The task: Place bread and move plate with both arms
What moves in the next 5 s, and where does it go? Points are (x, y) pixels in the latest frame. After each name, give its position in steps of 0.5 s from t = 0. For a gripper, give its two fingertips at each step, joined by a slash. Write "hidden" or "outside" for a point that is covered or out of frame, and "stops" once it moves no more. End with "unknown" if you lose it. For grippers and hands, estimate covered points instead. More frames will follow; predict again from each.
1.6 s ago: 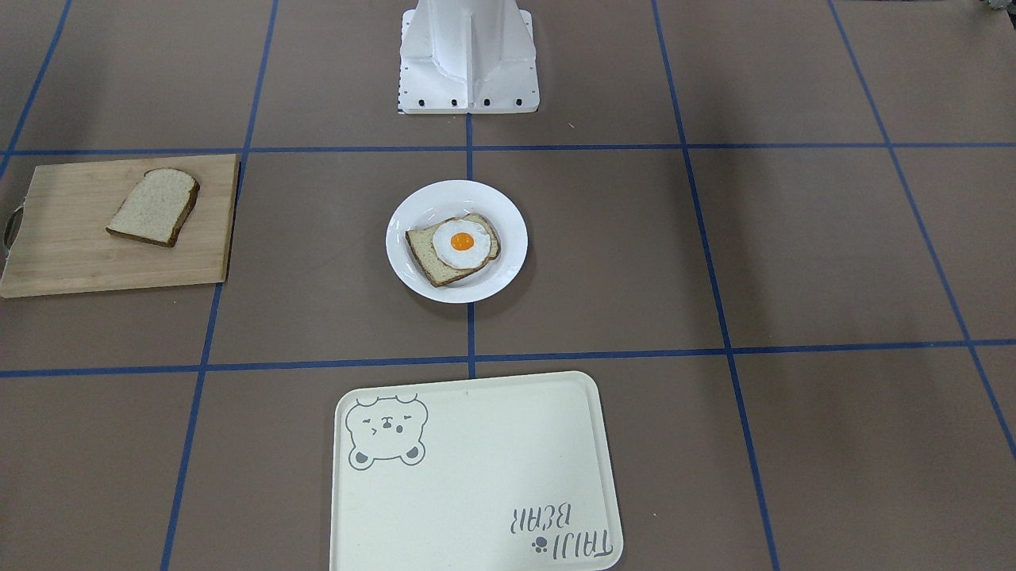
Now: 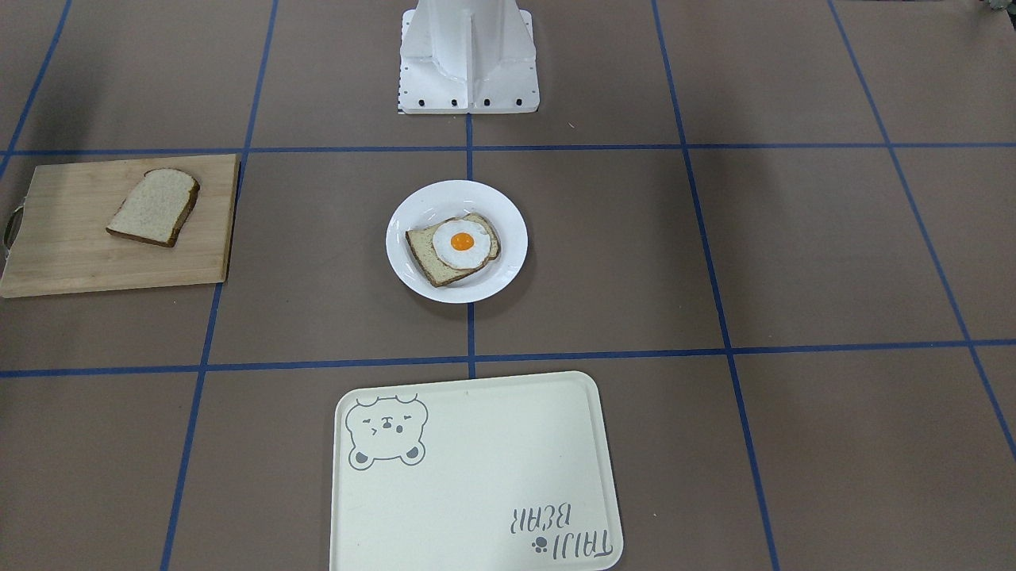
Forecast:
plain bread slice: (154, 206) (154, 206) (154, 206) (154, 206) (154, 206) (153, 204) (153, 201) (152, 201) (152, 208) (189, 222) (240, 238)
robot's right gripper: outside (42, 211)/outside (114, 229)/(71, 233) (127, 223)/(89, 226) (130, 223)/(106, 225) (132, 222)/(119, 223) (123, 218)/(117, 219) (113, 214)/(111, 215) (112, 215)/(111, 215) (126, 221)/(125, 221) (196, 244)/(195, 244)

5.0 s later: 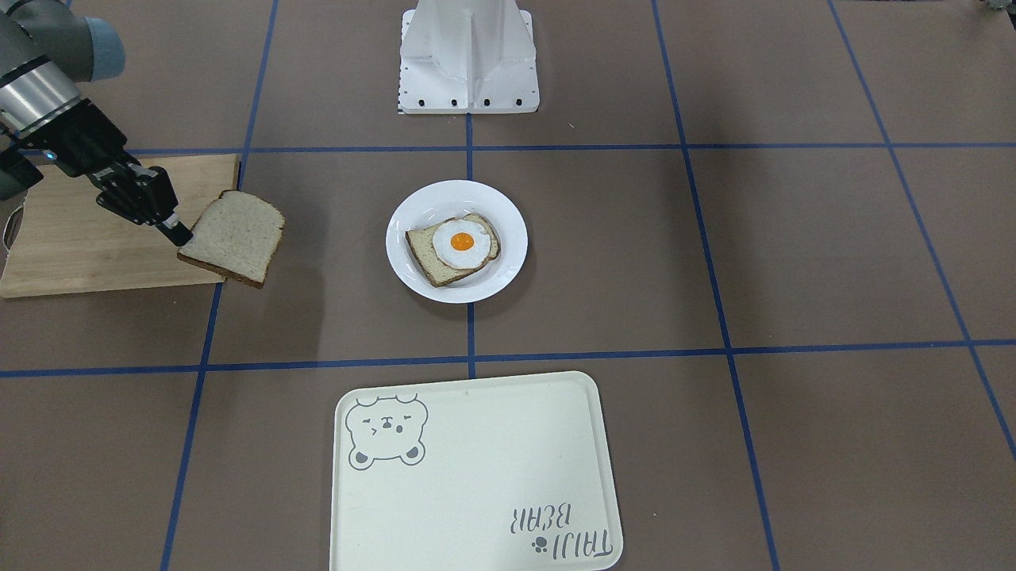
plain bread slice: (233, 238) (328, 241) (424, 245) (458, 247) stops
robot's left gripper: outside outside outside outside outside outside outside/(999, 192) (896, 246)/(844, 224) (717, 239)/(677, 223) (595, 215)/(562, 201) (537, 209)/(512, 202)
robot's right gripper: (188, 242)/(187, 243) (316, 248)/(315, 248) (397, 232)/(396, 232) (433, 232)/(432, 231) (424, 231)/(423, 230) (418, 220)/(388, 213) (341, 258)/(283, 247) (149, 282)/(73, 284) outside outside outside

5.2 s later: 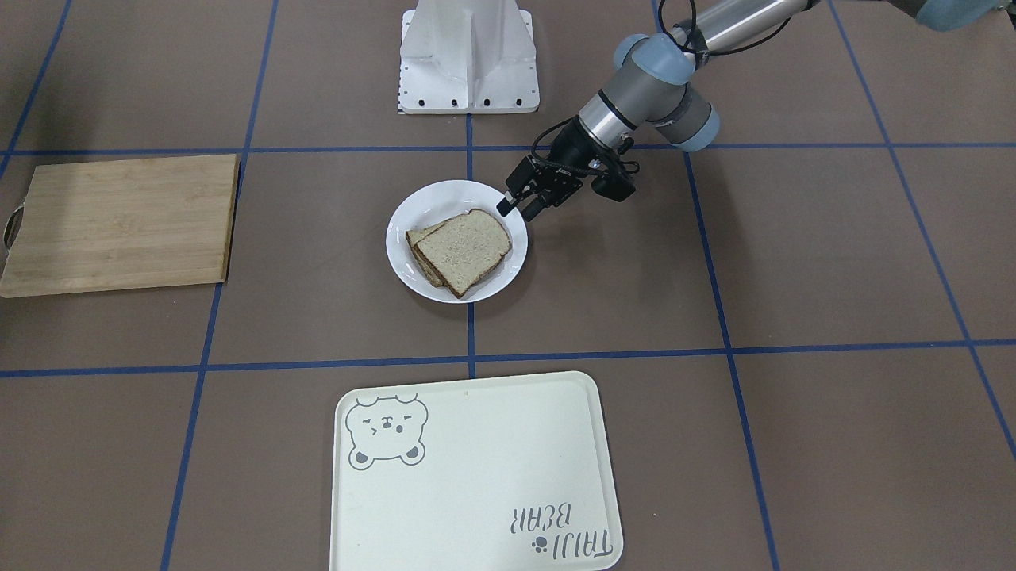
plain bread slice: (463, 251) (462, 251) (461, 252) (460, 252) (455, 251) (450, 249) (442, 240) (455, 316) (476, 419) (488, 460) (497, 482)
white round plate: (457, 241) (456, 242) (454, 242) (452, 242) (448, 240) (445, 238) (435, 228) (443, 306) (458, 413) (468, 458) (475, 482)
bread slice with fried egg: (454, 249) (452, 250) (451, 250) (449, 250) (445, 249) (442, 248) (431, 239) (440, 317) (454, 423) (464, 466) (473, 489)
robot's left gripper: (525, 217)/(504, 212) (519, 226)/(500, 222) (513, 226)/(501, 223) (511, 227)/(503, 225) (511, 226)/(503, 224) (500, 217)/(499, 217) (492, 203)/(491, 202) (499, 243)/(498, 242) (510, 339)/(510, 339) (520, 402)/(519, 403) (518, 399)/(512, 403)

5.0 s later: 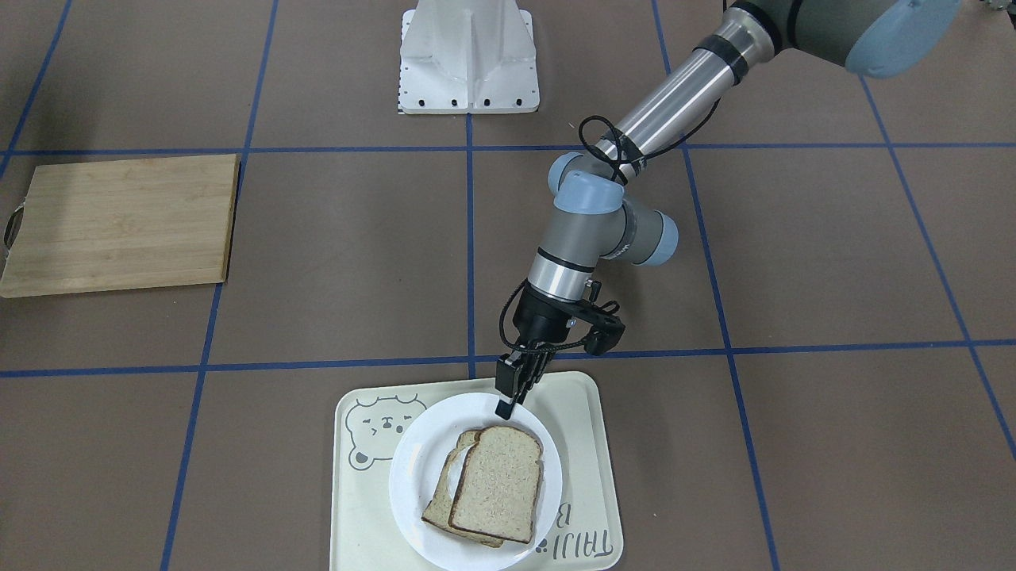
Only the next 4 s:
robot's left gripper: (517, 401)/(513, 403) (543, 357)/(508, 364) (602, 305)/(550, 304) (762, 290)/(698, 280) (947, 275)/(879, 262) outside/(975, 229) outside/(993, 190) outside/(995, 178) outside/(994, 176)

